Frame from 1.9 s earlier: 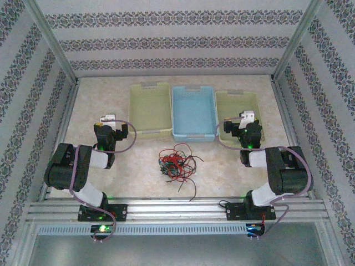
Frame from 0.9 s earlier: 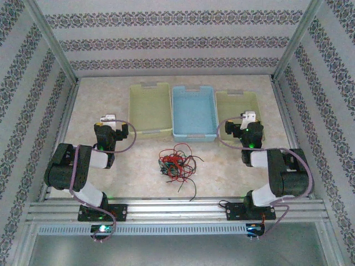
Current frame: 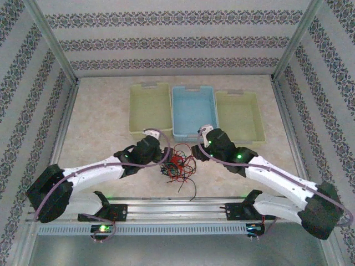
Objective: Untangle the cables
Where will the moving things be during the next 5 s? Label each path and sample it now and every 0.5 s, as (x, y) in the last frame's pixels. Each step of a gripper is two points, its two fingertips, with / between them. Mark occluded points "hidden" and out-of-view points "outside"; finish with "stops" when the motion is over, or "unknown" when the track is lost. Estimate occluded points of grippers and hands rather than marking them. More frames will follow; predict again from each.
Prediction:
red cable: (177, 155) (177, 155) (178, 156) (179, 157) (185, 150) (194, 142) (217, 128) (245, 110) (247, 104) (249, 105) (245, 118)
red cable: (175, 160) (175, 160) (176, 160) (176, 161) (178, 159) (180, 157) (182, 155) (184, 154) stops
red cable: (174, 167) (174, 167) (174, 168) (174, 168) (171, 170) (167, 171) (165, 172) stops
black cable: (186, 178) (186, 178) (186, 179) (186, 179) (183, 179) (179, 179) (176, 179) stops
black cable: (186, 164) (186, 164) (187, 165) (187, 166) (183, 167) (178, 168) (175, 168) (176, 166) stops
green cable: (172, 168) (172, 168) (173, 169) (173, 169) (177, 170) (182, 170) (185, 170) stops
robot's left gripper: (150, 145)/(169, 149) (157, 147)/(174, 154) (158, 152)/(173, 158) (160, 152)/(173, 158) (160, 152)/(173, 157) (160, 152)/(173, 157) (164, 152)/(175, 156) (163, 150)/(177, 155) (164, 140)/(182, 146) (160, 140)/(178, 144) (158, 139)/(177, 143)
robot's right gripper: (194, 148)/(202, 145) (185, 150)/(190, 149) (182, 147)/(187, 145) (185, 145)/(186, 145) (187, 147)/(189, 147) (198, 130)/(199, 130) (231, 112)/(231, 112) (276, 79)/(276, 79) (272, 79)/(272, 79) (278, 73)/(278, 73) (266, 98)/(266, 98)

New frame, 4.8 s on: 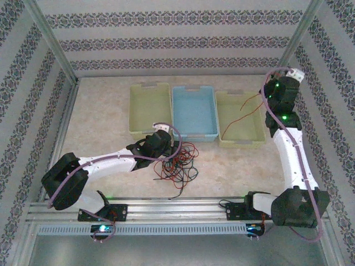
red cable: (250, 106) (240, 124) (236, 123) stops
red cable: (186, 152) (186, 152) (186, 152) (186, 152) (186, 152) (186, 152) (186, 152) (186, 152) (186, 152) (190, 149) (202, 141)
black cable: (177, 166) (177, 166) (177, 166) (177, 166) (177, 166) (177, 166) (177, 166) (177, 166) (177, 167) (181, 164) (189, 159)
robot's left gripper: (158, 139)/(177, 143) (158, 139)/(177, 143) (157, 139)/(176, 143) (154, 140)/(172, 143) (158, 143)/(175, 147) (159, 145)/(175, 149) (160, 145)/(176, 149) (160, 145)/(176, 149) (161, 145)/(177, 149) (162, 146)/(177, 150) (169, 146)/(177, 148)
robot's right gripper: (276, 81)/(276, 81) (252, 115)/(252, 115) (242, 117)/(249, 122) (228, 107)/(239, 111) (192, 148)/(201, 148) (190, 151)/(196, 151) (193, 151)/(200, 151) (193, 155)/(199, 155) (191, 155)/(195, 155) (197, 148)/(197, 148) (221, 138)/(221, 138)

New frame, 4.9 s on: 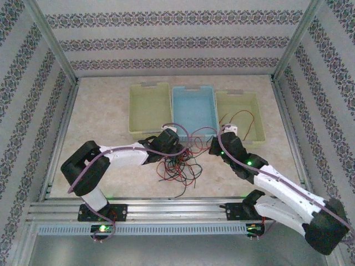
red cable: (199, 142) (214, 140) (202, 155) (202, 155) (202, 155) (202, 155) (201, 150) (231, 115) (238, 114) (238, 131) (239, 132)
black cable: (187, 160) (197, 155) (189, 160) stops
robot's left gripper: (166, 146)/(178, 149) (172, 146)/(172, 146) stops
robot's right gripper: (214, 139)/(214, 139) (234, 142)/(237, 143) (230, 147)/(238, 153) (206, 157)/(215, 157) (198, 152)/(204, 152) (195, 150)/(198, 150) (198, 144)/(198, 144) (238, 96)/(239, 96) (246, 90)/(246, 90) (237, 112)/(247, 116) (194, 142)/(203, 140)

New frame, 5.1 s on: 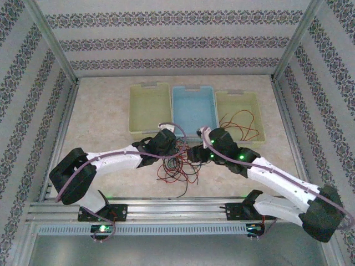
red cable: (182, 157) (182, 157) (183, 158) (196, 143) (226, 129) (245, 124) (253, 138) (277, 129) (274, 102) (262, 105) (249, 115)
red cable: (186, 169) (186, 169) (186, 169) (187, 168) (187, 165) (185, 161) (182, 159) (178, 159) (179, 160) (179, 161) (181, 163)
black cable: (178, 176) (178, 176) (178, 176) (178, 176) (178, 175) (179, 173) (177, 171) (173, 168) (172, 169) stops
black cable: (191, 159) (191, 159) (191, 159) (192, 157) (191, 153) (190, 152) (186, 152) (179, 152) stops
green cable: (187, 165) (187, 165) (187, 165) (192, 157) (212, 140) (225, 133) (219, 142) (211, 160) stops
robot's left gripper: (170, 144)/(171, 144) (170, 145)/(170, 145) (170, 145)/(170, 145) (168, 145)/(169, 145) (167, 145)/(167, 145) (162, 145)/(162, 145) (156, 146)/(156, 146) (144, 147)/(145, 147) (150, 146)/(150, 146) (152, 146)/(152, 146) (153, 146)/(153, 146)
robot's right gripper: (188, 151)/(196, 148) (185, 149)/(192, 147) (183, 148)/(186, 147) (206, 129)/(206, 129) (258, 111)/(258, 111) (275, 106)/(275, 106) (265, 124)/(265, 124) (306, 129)/(306, 129) (281, 100)/(282, 100) (259, 81)/(259, 81) (240, 114)/(251, 117)

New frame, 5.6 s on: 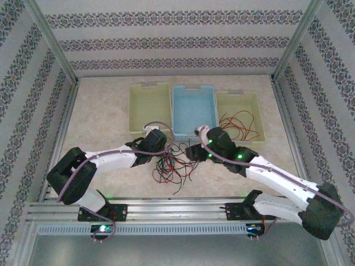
red cable: (182, 165) (182, 166) (182, 166) (197, 141) (236, 119) (248, 116) (237, 120) (234, 121) stops
robot's right gripper: (186, 149)/(195, 146) (172, 161)/(179, 156) (173, 158)/(173, 158) (201, 130)/(201, 130) (245, 111)/(245, 111) (258, 92)/(258, 92) (231, 112)/(239, 115) (200, 125)/(209, 124) (172, 180)/(176, 176) (170, 177)/(175, 173) (172, 172)/(177, 168)

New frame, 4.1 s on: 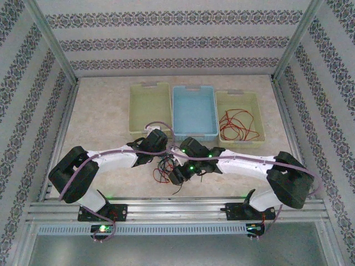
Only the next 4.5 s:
red cable: (164, 172) (164, 172) (164, 172) (165, 172) (181, 153) (227, 134) (243, 123) (234, 125) (229, 127) (229, 127)
robot's right gripper: (170, 180)/(174, 176) (170, 176)/(175, 173) (172, 171)/(177, 168) (173, 174)/(175, 172) (192, 145)/(192, 145) (254, 127)/(254, 127) (275, 110)/(275, 110) (258, 111)/(258, 111) (238, 115)/(247, 118) (220, 130)/(228, 131)

